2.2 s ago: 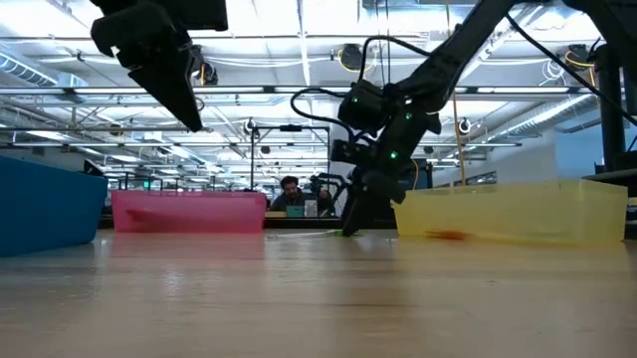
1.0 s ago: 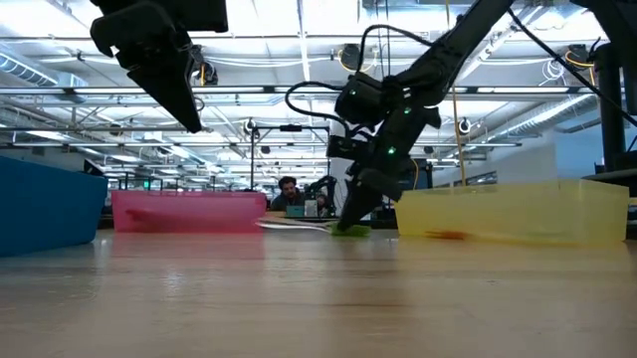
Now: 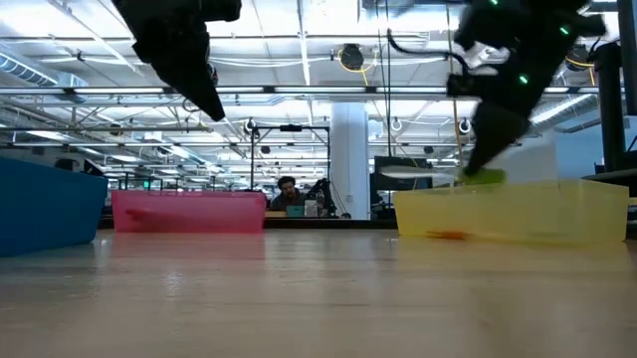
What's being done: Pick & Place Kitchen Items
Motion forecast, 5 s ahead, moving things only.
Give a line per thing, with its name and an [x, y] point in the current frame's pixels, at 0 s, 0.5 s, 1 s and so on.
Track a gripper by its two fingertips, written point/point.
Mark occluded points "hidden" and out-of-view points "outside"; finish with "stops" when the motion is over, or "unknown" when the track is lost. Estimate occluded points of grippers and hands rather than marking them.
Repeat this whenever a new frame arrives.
robot's left gripper: [224, 119]/[224, 119] [234, 113]/[234, 112] [228, 97]/[228, 96] outside [124, 23]/[121, 21] outside [140, 44]/[137, 42] [152, 70]/[150, 68] [161, 86]/[158, 85] stops
robot's right gripper: [458, 158]/[459, 158] [525, 205]/[526, 204] [499, 178]/[503, 174] [430, 52]/[430, 59] [466, 17]/[462, 21] [474, 5]/[473, 7] [491, 33]/[491, 33] [504, 69]/[504, 69] [506, 95]/[506, 95] [504, 105]/[503, 105] [504, 105]/[503, 105]

